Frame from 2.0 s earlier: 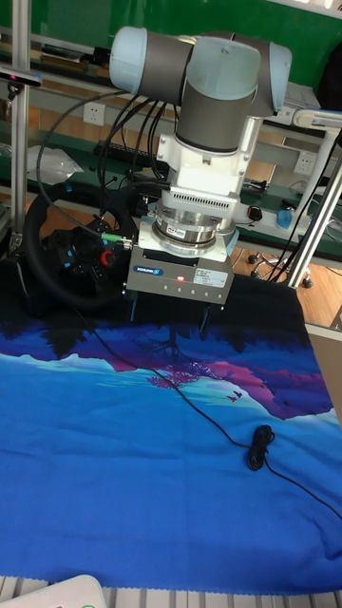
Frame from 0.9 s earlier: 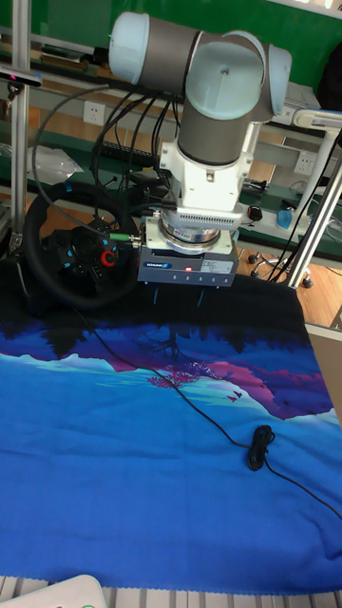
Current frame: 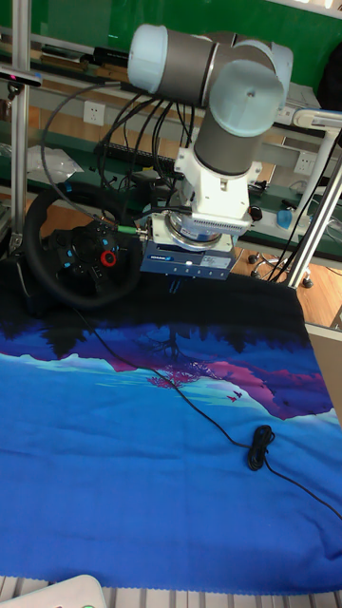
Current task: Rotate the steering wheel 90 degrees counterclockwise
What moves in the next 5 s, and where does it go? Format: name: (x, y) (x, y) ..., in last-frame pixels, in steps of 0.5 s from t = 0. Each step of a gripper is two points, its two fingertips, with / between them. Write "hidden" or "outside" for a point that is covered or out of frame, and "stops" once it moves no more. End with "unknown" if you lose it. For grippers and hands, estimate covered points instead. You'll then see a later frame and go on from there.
black racing steering wheel: (83, 246) (83, 246) (83, 246) (83, 246) (83, 246) (83, 246) (83, 246) (83, 246) (83, 246) (87, 252) (88, 252)
parallel gripper: (170, 292)/(174, 293) (155, 270)/(160, 271) (135, 267)/(139, 268) (133, 272)/(137, 273) (131, 276)/(135, 277) (129, 276)/(132, 277) (126, 276)/(129, 278) (108, 275)/(111, 276) (82, 287)/(85, 288) (80, 292)/(84, 293) (84, 291)/(88, 292)

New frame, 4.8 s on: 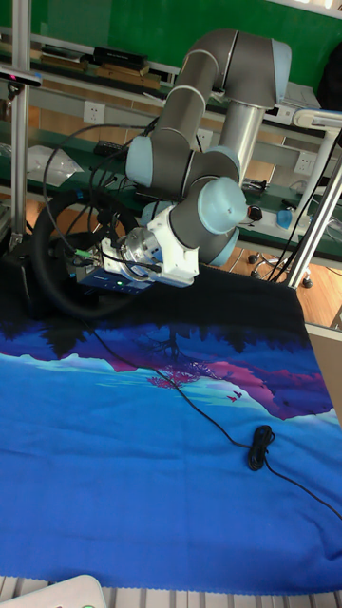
black racing steering wheel: (89, 254) (86, 250) (83, 246) stops
parallel gripper: (84, 292)/(88, 293) (84, 289)/(87, 290) (83, 286)/(87, 287) (89, 285)/(93, 286) (101, 280)/(104, 280) (110, 268)/(113, 268) (111, 252)/(115, 252) (111, 239)/(114, 240) (109, 260)/(112, 261) (109, 268)/(112, 268) (110, 260)/(114, 261)

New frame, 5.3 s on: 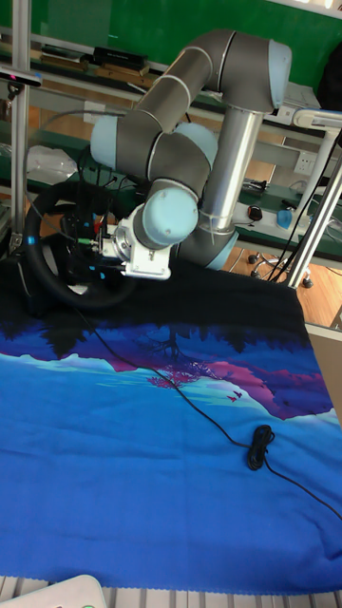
parallel gripper: (111, 255)/(115, 255) (106, 229)/(110, 229) (104, 223)/(107, 224) (102, 234)/(106, 236) (101, 246)/(104, 247) (103, 254)/(107, 255) (119, 251)/(123, 252) (129, 257)/(133, 258) (136, 264)/(141, 266) (141, 270)/(145, 271) (147, 293)/(152, 294)

